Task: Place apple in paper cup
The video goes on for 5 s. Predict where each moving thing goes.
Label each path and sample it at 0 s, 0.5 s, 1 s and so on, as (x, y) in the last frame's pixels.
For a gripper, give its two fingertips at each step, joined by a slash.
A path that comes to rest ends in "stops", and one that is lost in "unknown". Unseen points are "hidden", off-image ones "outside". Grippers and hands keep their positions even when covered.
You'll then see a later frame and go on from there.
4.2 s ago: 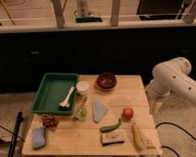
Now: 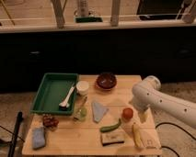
red apple: (128, 113) (128, 113) (128, 113) (128, 113) (128, 113) (127, 111) (125, 108) (123, 105) (121, 102) (118, 99) (116, 96)
robot's right gripper: (143, 123)/(130, 105) (143, 123)/(129, 106) (142, 123)/(127, 106) (138, 123)/(124, 106) (134, 120)/(124, 109) (130, 116)/(128, 113) (127, 111)/(126, 110) (124, 105)/(123, 104) (122, 101)/(121, 100) (118, 98)/(117, 98) (115, 96)/(114, 95)

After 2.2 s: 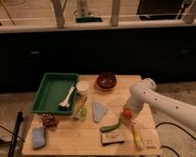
red apple: (128, 113) (126, 110) (124, 107) (122, 104) (120, 101) (118, 98) (116, 95) (113, 92) (110, 89) (107, 87) (104, 85)
robot's right gripper: (133, 119)/(126, 111) (129, 114)/(128, 113) (126, 109)/(125, 108) (122, 102)/(121, 102) (120, 100)/(119, 99) (117, 98)/(116, 97) (115, 95)/(114, 94) (112, 92)/(111, 91) (110, 90)/(109, 89) (105, 87)/(104, 87) (103, 85)/(102, 85)

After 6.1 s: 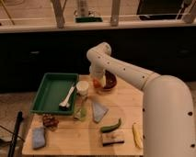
red apple: (98, 83) (96, 84) (94, 82) (90, 79) (85, 79) (83, 79) (81, 79) (81, 80) (82, 85) stops
robot's right gripper: (96, 83)/(95, 83) (94, 84)/(93, 83) (92, 82)/(91, 82) (88, 80)/(87, 79) (83, 79)/(82, 79) (83, 81)/(78, 79) (88, 83)/(72, 77) (89, 83)/(71, 77) stops

